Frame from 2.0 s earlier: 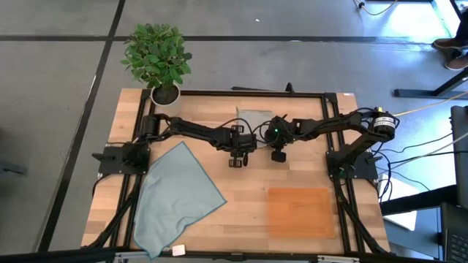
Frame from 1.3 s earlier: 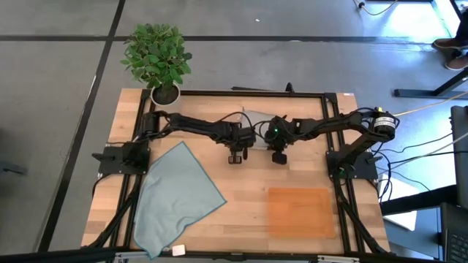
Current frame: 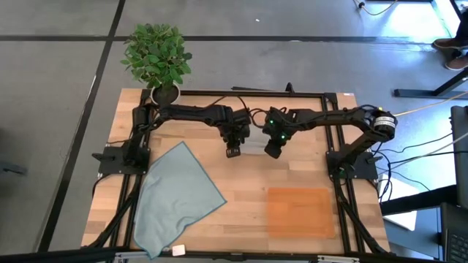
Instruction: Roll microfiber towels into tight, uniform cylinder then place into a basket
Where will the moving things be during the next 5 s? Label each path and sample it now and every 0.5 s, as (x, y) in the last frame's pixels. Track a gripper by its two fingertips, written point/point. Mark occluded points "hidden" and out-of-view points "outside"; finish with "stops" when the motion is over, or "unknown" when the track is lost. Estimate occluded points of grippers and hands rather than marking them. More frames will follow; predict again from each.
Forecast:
gray microfiber towel: (254, 139) (254, 145) (254, 144) (254, 145) (253, 143) (253, 140) (253, 137) (253, 142) (253, 148) (253, 150) (254, 145)
robot's left gripper: (238, 149)/(238, 149) (235, 155)/(235, 155) (237, 150)/(237, 150) (239, 158)/(239, 158) (238, 152)/(238, 152) (238, 146)/(238, 146) (239, 144)/(239, 144) (237, 153)/(237, 153) (237, 160)/(237, 160) (238, 161)/(238, 161) (239, 154)/(239, 154)
robot's right gripper: (269, 150)/(269, 150) (268, 153)/(268, 153) (268, 145)/(268, 145) (269, 147)/(269, 147) (268, 143)/(268, 143) (268, 138)/(268, 138) (269, 137)/(269, 136) (270, 146)/(270, 146) (269, 149)/(269, 149) (269, 150)/(269, 150) (269, 144)/(270, 143)

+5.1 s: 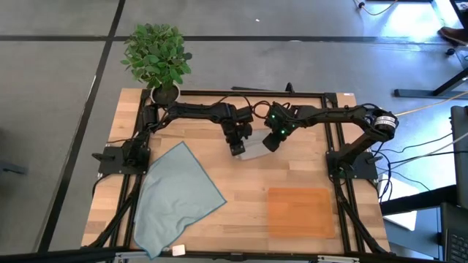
gray microfiber towel: (254, 144) (254, 146) (253, 147) (255, 149) (257, 151) (258, 152) (258, 151) (256, 150) (251, 149) (246, 149) (243, 149)
robot's left gripper: (239, 153)/(239, 153) (239, 149)/(239, 149) (238, 155)/(238, 155) (236, 164)/(236, 164) (236, 163)/(236, 164) (235, 156)/(235, 159) (247, 154)/(247, 157) (242, 159)/(242, 161) (244, 163)/(244, 163) stops
robot's right gripper: (270, 143)/(270, 142) (269, 141)/(269, 141) (267, 148)/(267, 148) (268, 155)/(268, 155) (268, 155)/(268, 155) (272, 155)/(272, 155) (271, 153)/(271, 153) (267, 148)/(267, 148) (260, 140)/(260, 140) (252, 136)/(252, 136) (250, 139)/(251, 139)

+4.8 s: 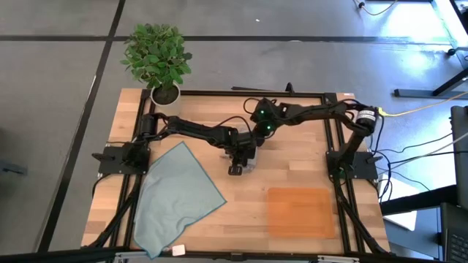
gray microfiber towel: (243, 149) (243, 149) (242, 148) (244, 147) (246, 146) (247, 145) (247, 145) (246, 145) (244, 145) (245, 140) (246, 138)
robot's left gripper: (246, 163)/(246, 163) (246, 163)/(246, 163) (243, 161)/(243, 163) (239, 154)/(240, 156) (230, 142)/(231, 144) (229, 141)/(229, 143) (228, 141)/(229, 143) (229, 141)/(229, 143) (229, 141)/(229, 143) (227, 147)/(228, 149) (225, 149)/(225, 151)
robot's right gripper: (250, 137)/(250, 137) (250, 141)/(251, 139) (249, 142)/(252, 138) (250, 142)/(253, 138) (252, 146)/(257, 145) (253, 132)/(258, 130) (258, 148)/(261, 143) (251, 146)/(253, 141) (249, 143)/(252, 139) (248, 138)/(253, 136) (245, 129)/(250, 127)

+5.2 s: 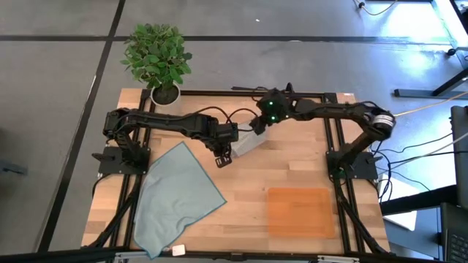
robot's left gripper: (225, 149)/(225, 151) (225, 148)/(225, 150) (225, 148)/(226, 150) (225, 148)/(226, 150) (224, 148)/(225, 150) (224, 148)/(224, 150) (224, 148)/(224, 150) (228, 154)/(228, 156) (235, 156)/(235, 158) stops
robot's right gripper: (249, 125)/(253, 122) (260, 147)/(259, 139) (257, 144)/(257, 137) (255, 150)/(259, 146) (254, 146)/(257, 142) (260, 156)/(259, 148) (265, 155)/(264, 147) (265, 153)/(265, 148) stops

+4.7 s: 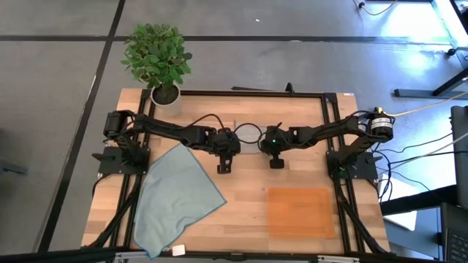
robot's left gripper: (236, 154)/(236, 155) (237, 153)/(237, 157) (238, 148)/(238, 151) (237, 150)/(236, 154) (236, 154)/(236, 154) (236, 158)/(236, 158) (236, 150)/(236, 150) (237, 142)/(237, 142) (238, 141)/(238, 141) (240, 135)/(240, 135) (243, 129)/(243, 129)
robot's right gripper: (264, 151)/(264, 151) (264, 151)/(264, 151) (264, 152)/(264, 152) (264, 152)/(264, 152) (264, 152)/(264, 152) (266, 155)/(266, 155) (267, 155)/(267, 154) (268, 144)/(268, 144) (269, 138)/(269, 138) (271, 133)/(271, 133) (273, 125)/(273, 125)

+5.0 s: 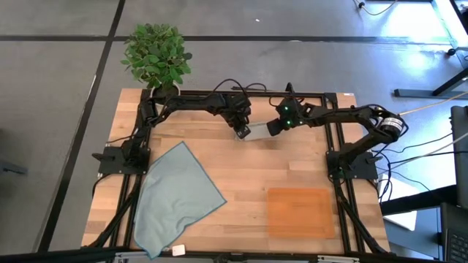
gray microfiber towel: (256, 131) (255, 131) (253, 131) (252, 131) (251, 131) (250, 131) (249, 135) (249, 143) stops
robot's left gripper: (243, 129)/(243, 129) (241, 131)/(241, 131) (241, 131)/(241, 131) (241, 131)/(241, 131) (240, 130)/(241, 131) (233, 121)/(235, 123) (230, 124)/(232, 128) (228, 143)/(229, 147) stops
robot's right gripper: (273, 125)/(273, 125) (269, 128)/(271, 127) (261, 126)/(263, 122) (260, 134)/(261, 129) (259, 135)/(261, 130) (259, 136)/(261, 131) (257, 141)/(260, 137) (255, 150)/(258, 147) stops

